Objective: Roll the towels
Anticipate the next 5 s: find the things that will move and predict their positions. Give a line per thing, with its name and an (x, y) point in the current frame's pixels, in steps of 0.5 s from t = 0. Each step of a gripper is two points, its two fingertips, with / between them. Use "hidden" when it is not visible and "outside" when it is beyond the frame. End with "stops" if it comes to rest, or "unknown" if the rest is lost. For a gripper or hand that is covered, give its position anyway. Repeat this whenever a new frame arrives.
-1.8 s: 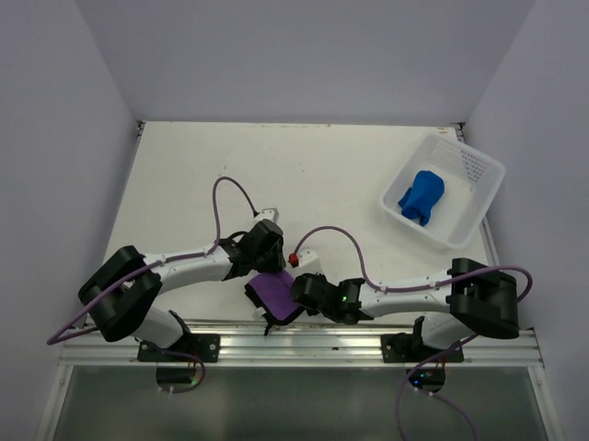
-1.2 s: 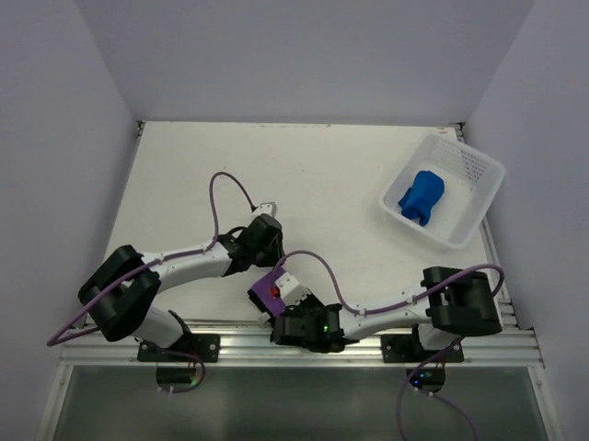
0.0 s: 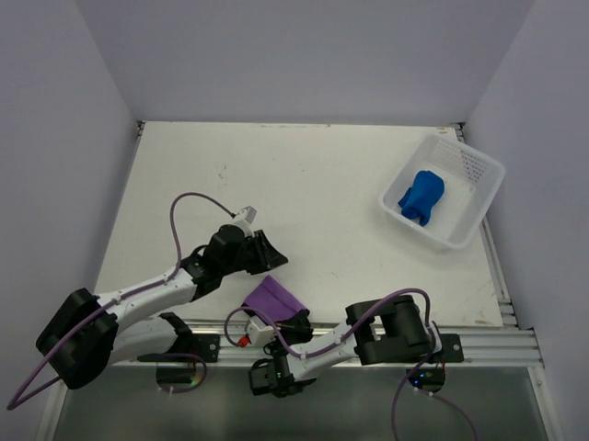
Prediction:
robot's left gripper: (280, 260)/(286, 259) (281, 288)/(286, 287) (280, 288)/(284, 287) (279, 287)/(284, 286) (279, 287)/(284, 286) (279, 287)/(284, 286) (279, 287)/(284, 286) (280, 286)/(284, 286) stops
robot's right gripper: (300, 311)/(300, 311) (300, 312)/(300, 312) (298, 314)/(301, 308) (305, 313)/(318, 299) (308, 294)/(318, 288) (298, 311)/(309, 304) (300, 311)/(308, 304) (303, 304)/(303, 304) (303, 312)/(303, 312) (298, 322)/(298, 322) (297, 324)/(297, 324)

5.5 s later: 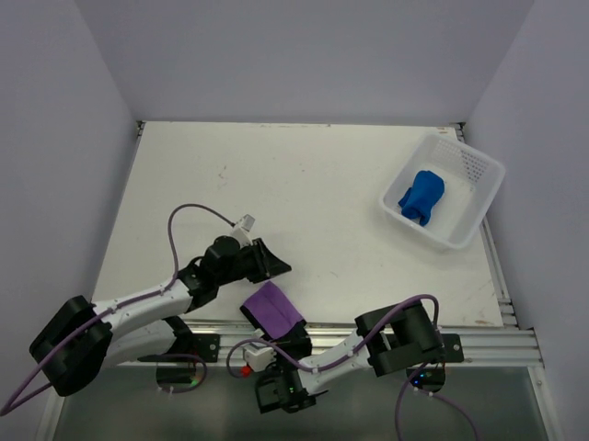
robot's left gripper: (285, 268)/(290, 267) (284, 294)/(288, 293) (286, 299)/(290, 299) stops
robot's right gripper: (297, 325)/(297, 325) (297, 326)/(297, 325) (297, 326)/(297, 324) (296, 332)/(303, 317) (302, 303)/(309, 297) (291, 319)/(303, 313) (292, 323)/(298, 319) (290, 323)/(302, 315) (294, 311)/(302, 308) (294, 309)/(301, 308) (292, 316)/(298, 315)

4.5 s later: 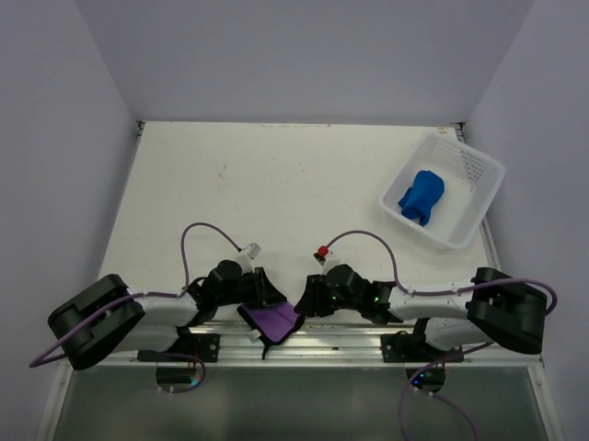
purple towel: (270, 317) (270, 317) (269, 316) (268, 315) (272, 311) (281, 303) (280, 300) (280, 301) (280, 304) (280, 308) (279, 310)
robot's left gripper: (282, 298)/(285, 298) (282, 298)/(285, 298) (282, 298)/(285, 298) (282, 298)/(285, 298) (280, 287)/(284, 287) (284, 252)/(288, 251) (288, 249)/(293, 249) (291, 252)/(295, 251) (294, 269)/(298, 268) (286, 285)/(290, 285) (282, 292)/(286, 291)
robot's right gripper: (294, 309)/(301, 308) (292, 316)/(298, 315) (289, 321)/(295, 319) (288, 323)/(288, 323) (296, 314)/(296, 314) (308, 306)/(308, 306) (303, 304)/(303, 304) (302, 306)/(302, 306) (299, 311)/(299, 311) stops

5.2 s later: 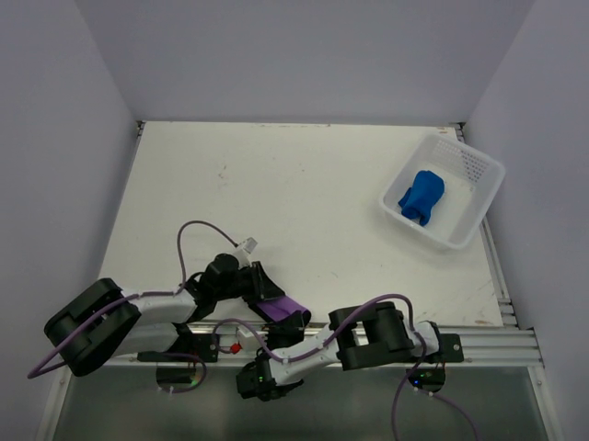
purple towel: (279, 311) (278, 311) (277, 312) (277, 312) (277, 312) (277, 312) (277, 312) (276, 313) (277, 313) (279, 307) (283, 298)
robot's left gripper: (281, 294)/(284, 293) (279, 293)/(282, 293) (278, 293)/(281, 292) (278, 293)/(280, 293) (277, 294)/(280, 293) (277, 293)/(280, 293) (277, 294)/(280, 293) (277, 295)/(279, 294) (275, 286)/(278, 285) (280, 259)/(284, 258) (282, 255)/(286, 254)
robot's right gripper: (296, 315)/(297, 312) (288, 327)/(295, 313) (287, 309)/(294, 302) (292, 309)/(298, 306) (293, 313)/(298, 310) (294, 312)/(307, 303) (293, 318)/(304, 310) (293, 322)/(299, 317) (293, 322)/(298, 318) (297, 316)/(301, 313) (304, 304)/(308, 301)

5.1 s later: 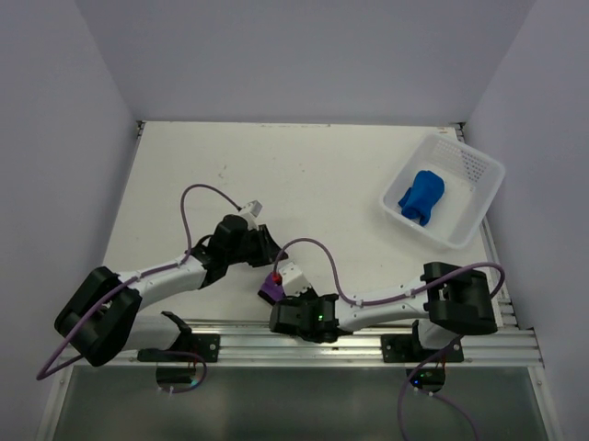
purple towel: (284, 296) (282, 300) (283, 301) (284, 300) (284, 305) (283, 309) stops
robot's left gripper: (283, 256)/(287, 255) (284, 255)/(288, 255) (282, 262)/(286, 262) (290, 270)/(294, 269) (289, 292)/(292, 292) (286, 296)/(289, 295) (285, 295)/(288, 294) (285, 295)/(288, 294) (285, 295)/(287, 294) (284, 295)/(286, 294) (285, 289)/(288, 289)
robot's right gripper: (303, 304)/(307, 301) (297, 311)/(300, 308) (298, 310)/(300, 307) (301, 307)/(303, 304) (301, 307)/(303, 305) (301, 312)/(304, 307) (300, 328)/(311, 315) (300, 315)/(315, 302) (295, 305)/(310, 297) (297, 317)/(305, 313) (303, 312)/(305, 311)

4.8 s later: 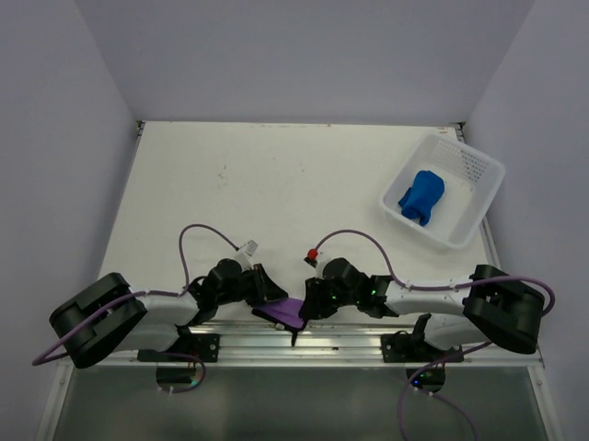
purple towel: (282, 311) (288, 308) (292, 295) (291, 288) (286, 289) (283, 292) (280, 296) (278, 299) stops
robot's left gripper: (284, 294)/(287, 293) (278, 263)/(281, 262) (281, 254)/(284, 253) (284, 250)/(288, 250) (283, 259)/(286, 258) (284, 265)/(288, 264) (280, 276)/(284, 275) (277, 285)/(280, 284) stops
robot's right gripper: (300, 314)/(303, 313) (308, 313)/(311, 311) (311, 298)/(314, 296) (308, 297)/(311, 295) (301, 300)/(304, 298) (296, 305)/(298, 303) (292, 309)/(293, 307) (294, 311)/(294, 308) (295, 323)/(304, 307) (297, 325)/(305, 313) (292, 306)/(298, 299)

